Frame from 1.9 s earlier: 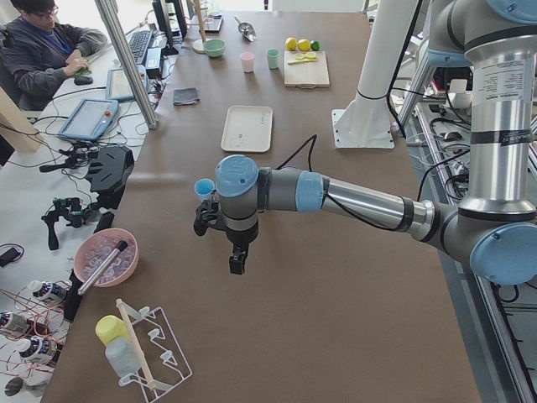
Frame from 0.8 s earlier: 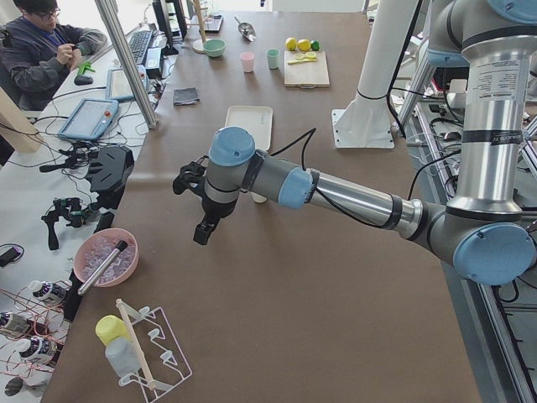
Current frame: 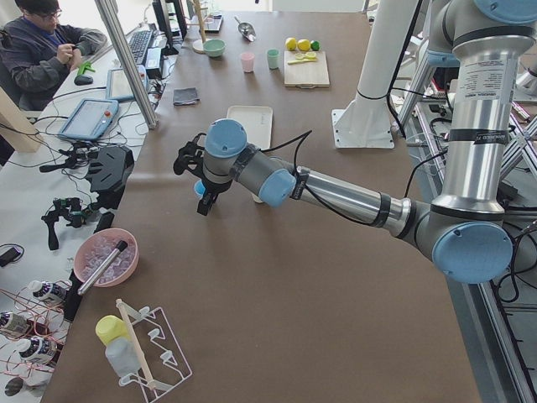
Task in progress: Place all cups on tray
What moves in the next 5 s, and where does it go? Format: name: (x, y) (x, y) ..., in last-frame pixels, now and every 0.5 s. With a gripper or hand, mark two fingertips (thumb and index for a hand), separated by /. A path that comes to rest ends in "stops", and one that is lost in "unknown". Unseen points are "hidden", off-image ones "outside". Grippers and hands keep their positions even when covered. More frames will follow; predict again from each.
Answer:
cream cup: (259, 190) (259, 190) (259, 190) (259, 190) (259, 190) (259, 188) (258, 166) (257, 144) (257, 131) (259, 134) (260, 135)
robot's left gripper: (206, 211)/(220, 186) (226, 194)/(234, 171) (242, 195)/(248, 174) (249, 202)/(255, 183) (252, 206)/(258, 191) (256, 196)/(257, 194) (251, 173)/(251, 172) (250, 139)/(250, 139) (255, 136)/(256, 136) (258, 139)/(258, 138) (241, 143)/(247, 129)
robot's right gripper: (257, 5)/outside (255, 18)/(257, 10) (255, 32)/(257, 23) (255, 33)/(257, 25) (255, 34)/(257, 25) (255, 34)/(257, 25) (255, 33)/(257, 25) (255, 34)/(257, 25) (255, 34)/(257, 25) (255, 35)/(256, 26) (251, 34)/(252, 25)

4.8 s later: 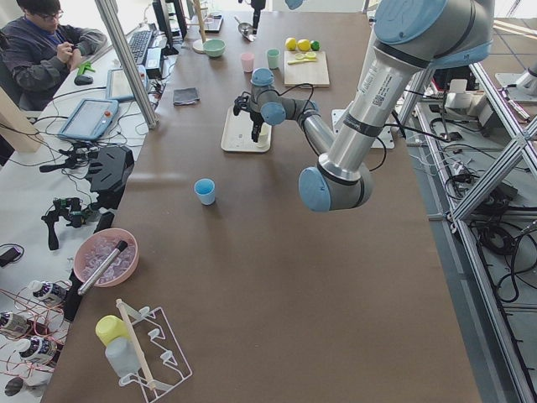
pink cup: (248, 62) (248, 62) (248, 62) (246, 62) (242, 63) (238, 64) hidden hidden hidden hidden (239, 107)
robot's left gripper: (252, 142)/(255, 132) (231, 153)/(239, 137) (228, 171)/(239, 153) (228, 173)/(238, 155) (228, 174)/(238, 156) (228, 174)/(238, 156) (228, 174)/(238, 156) (228, 174)/(238, 156) (228, 174)/(238, 157) (215, 179)/(225, 162) (197, 194)/(207, 177)
robot's right gripper: (254, 35)/(256, 26) (247, 36)/(247, 26) (244, 50)/(244, 42) (248, 58)/(247, 50) (247, 59)/(247, 57) (238, 60)/(238, 60) (236, 82)/(237, 81) (241, 100)/(242, 99) (236, 100)/(241, 96) (230, 70)/(237, 61) (242, 40)/(245, 32)

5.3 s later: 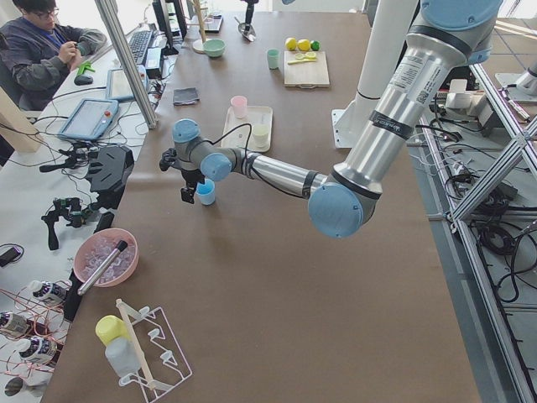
blue cup: (205, 191) (205, 191) (205, 186) (206, 171) (216, 151) (229, 133) (232, 132) stops
hand on the left: (74, 44)/(76, 46) (74, 44)/(76, 46) (74, 45)/(77, 46) (76, 46)/(79, 47) (76, 47)/(79, 47) (77, 49)/(81, 51) (82, 56)/(85, 59) (86, 63)/(90, 67) stops
hand on the right: (75, 52)/(72, 57) (75, 52)/(72, 57) (75, 52)/(72, 58) (76, 53)/(73, 59) (76, 54)/(73, 60) (73, 47)/(69, 52) (63, 28)/(59, 28) (53, 8)/(49, 4) stops
robot's left gripper: (192, 202)/(202, 184) (198, 203)/(207, 187) (202, 200)/(207, 192) (200, 181)/(200, 180) (212, 156)/(212, 156) (231, 135)/(231, 135) (232, 135)/(233, 130) (222, 139)/(229, 124) (218, 155)/(228, 139) stops
robot's right gripper: (247, 32)/(249, 25) (250, 29)/(252, 21) (250, 27)/(252, 20) (251, 27)/(252, 20) (251, 27)/(253, 20) (257, 27)/(258, 19) (260, 27)/(261, 18) (267, 31)/(269, 23) (270, 45)/(271, 37) (270, 53)/(271, 46) (272, 55)/(272, 53)

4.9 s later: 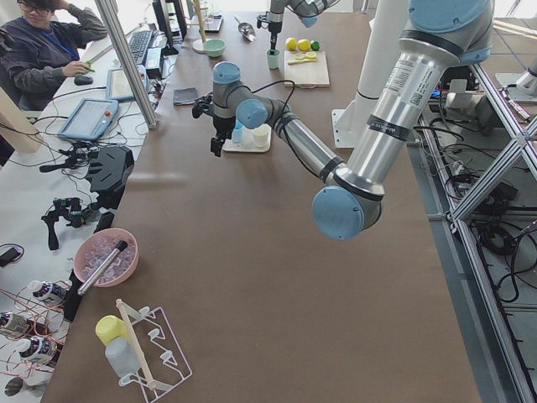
green cup: (273, 59) (267, 61) (263, 63) hidden hidden hidden hidden (258, 108) stops
robot's left gripper: (218, 156)/(228, 140) (218, 156)/(228, 140) (219, 157)/(229, 141) (219, 158)/(229, 142) (219, 158)/(229, 142) (219, 157)/(229, 142) (212, 165)/(224, 150) (211, 211)/(227, 190) (243, 270)/(255, 244) (258, 299)/(265, 268) (261, 307)/(266, 275)
robot's right gripper: (272, 56)/(272, 51) (270, 56)/(270, 55) (258, 66)/(258, 66) (259, 89)/(260, 88) (260, 101)/(260, 100) (255, 102)/(259, 95) (246, 70)/(250, 61) (253, 30)/(253, 22) (273, 13)/(271, 6) (278, 13)/(277, 6) (278, 13)/(277, 6)

